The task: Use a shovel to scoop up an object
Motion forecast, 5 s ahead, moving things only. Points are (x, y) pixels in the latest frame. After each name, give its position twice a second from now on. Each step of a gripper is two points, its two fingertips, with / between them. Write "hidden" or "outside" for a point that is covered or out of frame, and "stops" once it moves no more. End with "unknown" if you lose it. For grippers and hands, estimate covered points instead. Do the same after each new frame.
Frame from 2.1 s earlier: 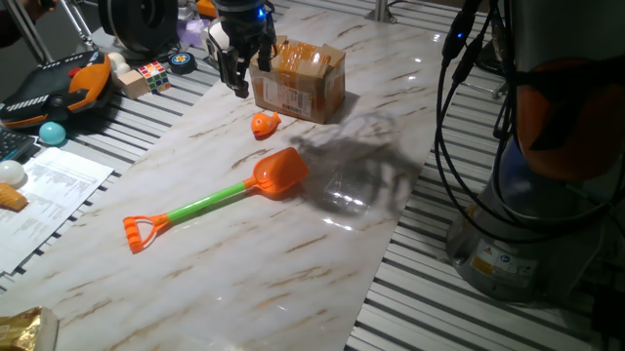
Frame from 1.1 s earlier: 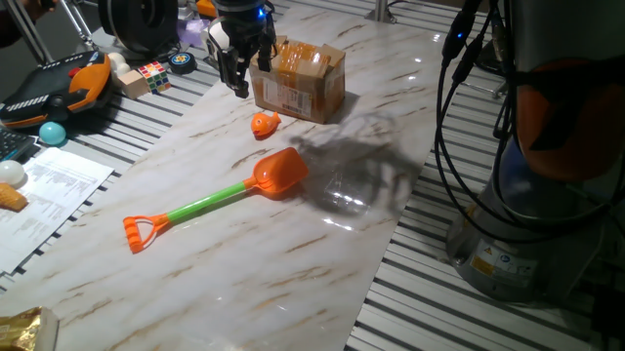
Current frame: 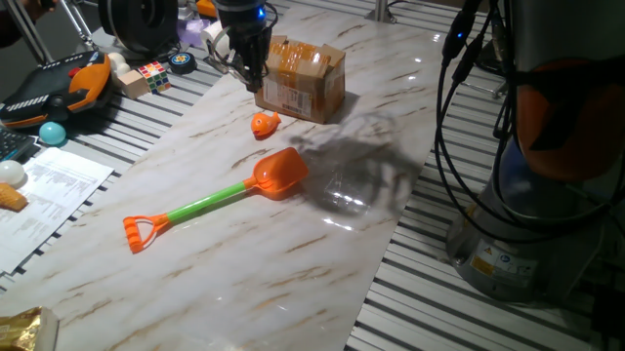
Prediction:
gripper: (254, 94)/(257, 91) (255, 93)/(255, 93) (252, 101)/(252, 101) (249, 110)/(249, 110) (247, 114)/(247, 114) (246, 123)/(246, 123) (244, 131)/(244, 131) (242, 136)/(242, 136) (240, 141)/(240, 141) (235, 148)/(235, 148) (236, 157)/(236, 157)

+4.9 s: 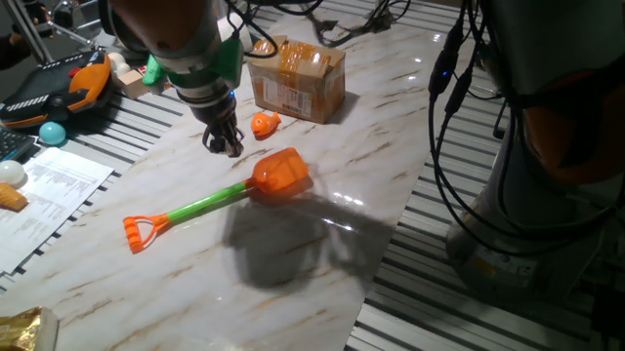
gripper: (236, 156)/(236, 156) (236, 159)/(236, 159) (235, 159)/(235, 159) (235, 160)/(235, 159) (228, 166)/(228, 166) (226, 174)/(226, 173) (226, 179)/(226, 178) (224, 180)/(224, 180) (220, 189)/(220, 189) (215, 189)/(215, 189) (213, 191)/(213, 191)

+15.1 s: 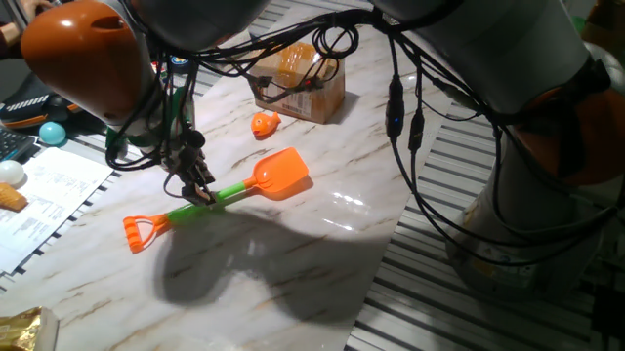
orange and green toy shovel: (221, 195) (221, 195) (221, 195) (221, 195) (221, 195) (220, 195) (216, 191) (205, 184) (197, 185) (195, 181) (195, 177)
gripper: (213, 188)/(213, 202) (211, 190)/(214, 207) (211, 192)/(214, 209) (215, 194)/(219, 210) (218, 197)/(221, 211) (219, 201)/(221, 208) (218, 196)/(221, 202) (209, 189)/(213, 195) (200, 188)/(205, 193) (199, 185)/(205, 190) (199, 179)/(206, 183)

